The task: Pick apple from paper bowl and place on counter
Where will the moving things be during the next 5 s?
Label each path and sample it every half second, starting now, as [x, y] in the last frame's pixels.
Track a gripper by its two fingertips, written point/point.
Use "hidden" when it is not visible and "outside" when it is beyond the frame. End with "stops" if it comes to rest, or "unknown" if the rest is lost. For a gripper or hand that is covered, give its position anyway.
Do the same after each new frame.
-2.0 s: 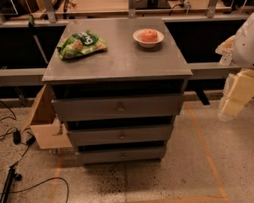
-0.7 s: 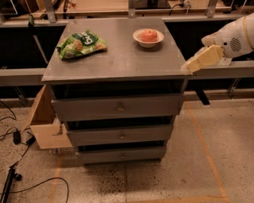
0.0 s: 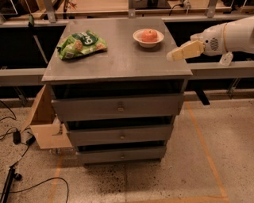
robot gripper with yellow fingers: [168, 57]/[171, 54] [166, 56]/[169, 53] [164, 48]/[166, 44] [160, 39]/[162, 36] [155, 33]/[156, 30] [149, 27]/[151, 24] [146, 25]/[148, 23] [142, 30]/[144, 27] [138, 34]/[140, 31] stops

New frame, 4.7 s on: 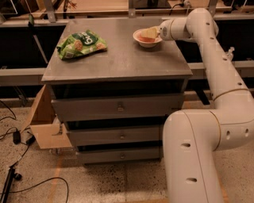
red apple: [147, 36] [147, 36] [147, 35] [148, 35] [147, 35] [151, 26] [155, 17] [157, 14] [151, 12] [146, 10] [144, 8]
white paper bowl: [148, 38] [148, 38] [148, 38] [148, 38] [148, 38] [151, 35] [154, 31] [156, 28] [151, 26] [148, 23] [148, 19]
robot gripper with yellow fingers: [137, 35]/[140, 31] [136, 36]/[139, 31] [135, 38]/[140, 31] [135, 40]/[141, 32] [137, 41]/[142, 32] [141, 32]/[147, 23] [145, 23]/[151, 14] [147, 19]/[153, 11] [141, 18]/[148, 8] [137, 18]/[144, 5] [135, 18]/[144, 2]

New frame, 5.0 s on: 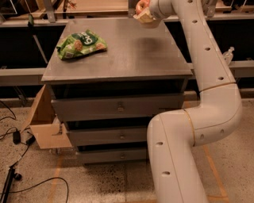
red apple: [144, 8] [139, 13] [137, 11] [139, 9] [139, 24] [135, 31] [130, 37] [127, 40] [127, 37] [127, 33] [126, 32]
white paper bowl: [148, 19] [143, 22] [140, 24] [139, 26] [137, 41] [133, 47] [130, 50] [128, 51] [128, 47] [128, 44] [127, 43]
robot gripper with yellow fingers: [135, 18]/[144, 2] [130, 24]/[139, 5] [129, 22]/[136, 4] [132, 18]/[136, 5] [133, 29]/[135, 21] [130, 34]/[132, 28] [125, 39]/[127, 33] [121, 43]/[124, 37] [120, 42]/[124, 34] [120, 39]/[124, 30] [119, 38]/[123, 29]

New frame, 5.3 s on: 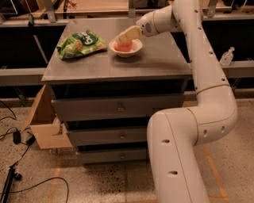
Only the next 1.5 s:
robot gripper with yellow fingers: [116, 40]/[120, 35] [118, 38]/[122, 33] [136, 32]/[138, 28] [151, 28]/[153, 25]

